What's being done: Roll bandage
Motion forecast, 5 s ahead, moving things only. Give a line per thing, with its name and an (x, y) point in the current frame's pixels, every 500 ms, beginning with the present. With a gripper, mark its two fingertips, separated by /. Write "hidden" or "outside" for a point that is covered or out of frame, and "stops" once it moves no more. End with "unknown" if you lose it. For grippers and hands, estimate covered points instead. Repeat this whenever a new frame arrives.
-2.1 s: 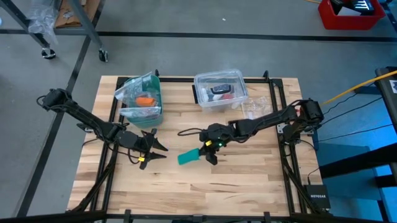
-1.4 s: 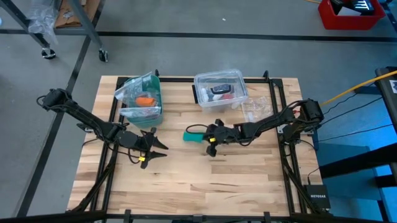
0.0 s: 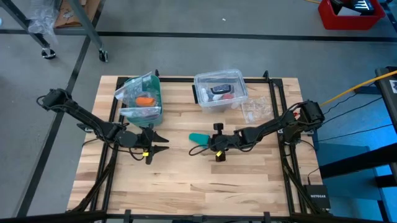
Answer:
teal bandage roll: (200, 139) (200, 143) (200, 148) stops
robot's right gripper: (207, 142)/(207, 141) (208, 150)/(207, 146) (210, 162)/(210, 157) (218, 164)/(218, 160) (242, 139)/(243, 134) (254, 127)/(255, 122) (258, 121)/(261, 117) (255, 122)/(258, 120) (255, 118)/(258, 120) (257, 121)/(261, 123) (258, 118)/(261, 121)

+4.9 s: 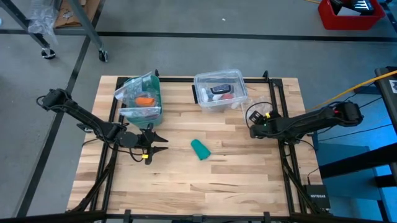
clear zip bag: (256, 109) (256, 107) (254, 104) (253, 101) (252, 99) stops
robot's right gripper: (258, 119)/(261, 122) (257, 115)/(260, 118) (257, 114)/(260, 117) (259, 109)/(261, 113) (256, 106)/(258, 110) (253, 107)/(255, 111) (251, 104)/(253, 107) (253, 105)/(253, 105) (245, 112)/(245, 113) (244, 113)/(244, 114) (240, 108)/(242, 110)

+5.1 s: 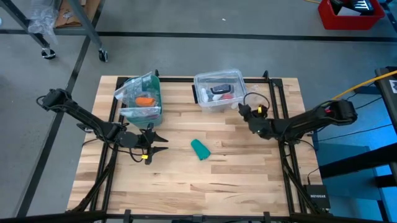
robot's right gripper: (239, 105)/(241, 106) (255, 88)/(256, 90) (269, 82)/(270, 84) (269, 81)/(270, 83) (259, 90)/(260, 92) (262, 98)/(264, 101) (265, 105)/(268, 108) (264, 103)/(266, 106) (262, 100)/(263, 103) (262, 99)/(264, 102) (259, 98)/(261, 101)

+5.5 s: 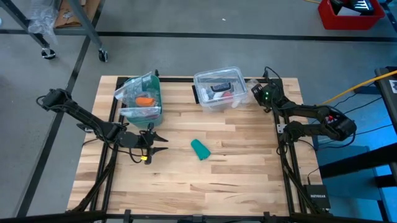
clear zip bag: (247, 94) (252, 88) (258, 81) (264, 72) (255, 78) (242, 90) (227, 101) (211, 112) (194, 123) (187, 128) (188, 129)
robot's left gripper: (169, 142)/(168, 148) (169, 142)/(168, 148) (169, 142)/(168, 148) (169, 142)/(168, 148) (171, 139)/(171, 146) (173, 126)/(174, 131) (173, 125)/(174, 129) (174, 128)/(174, 132) (174, 129)/(174, 134) (173, 142)/(171, 148) (173, 139)/(172, 144)
robot's right gripper: (254, 94)/(256, 96) (252, 91)/(252, 91) (264, 78)/(264, 78) (271, 72)/(271, 72) (265, 78)/(265, 78) (255, 90)/(255, 90) (239, 106)/(239, 106) (218, 121)/(218, 121) (198, 127)/(198, 127) (198, 127)/(198, 127) (199, 133)/(199, 133)

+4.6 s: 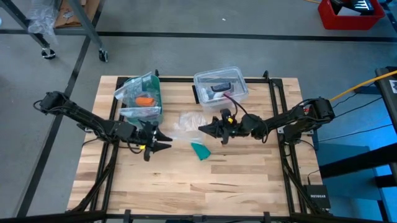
clear zip bag: (187, 128) (188, 129) (189, 134) (189, 134) (189, 134) (188, 142) (185, 153) (185, 139) (185, 128) stops
robot's left gripper: (173, 141)/(172, 146) (173, 139)/(172, 144) (173, 140)/(172, 145) (173, 141)/(172, 144) (172, 143)/(172, 143) (171, 149)/(171, 149) (166, 160)/(166, 160) (171, 139)/(171, 139) (170, 132)/(170, 132) stops
robot's right gripper: (198, 128)/(198, 128) (199, 133)/(199, 133) (199, 136)/(199, 136) (199, 135)/(199, 135) (199, 135)/(199, 134) (200, 141)/(197, 134) (203, 141)/(199, 130) (191, 147)/(190, 136) (181, 144)/(181, 133) (175, 139)/(175, 130) (175, 137)/(175, 131)

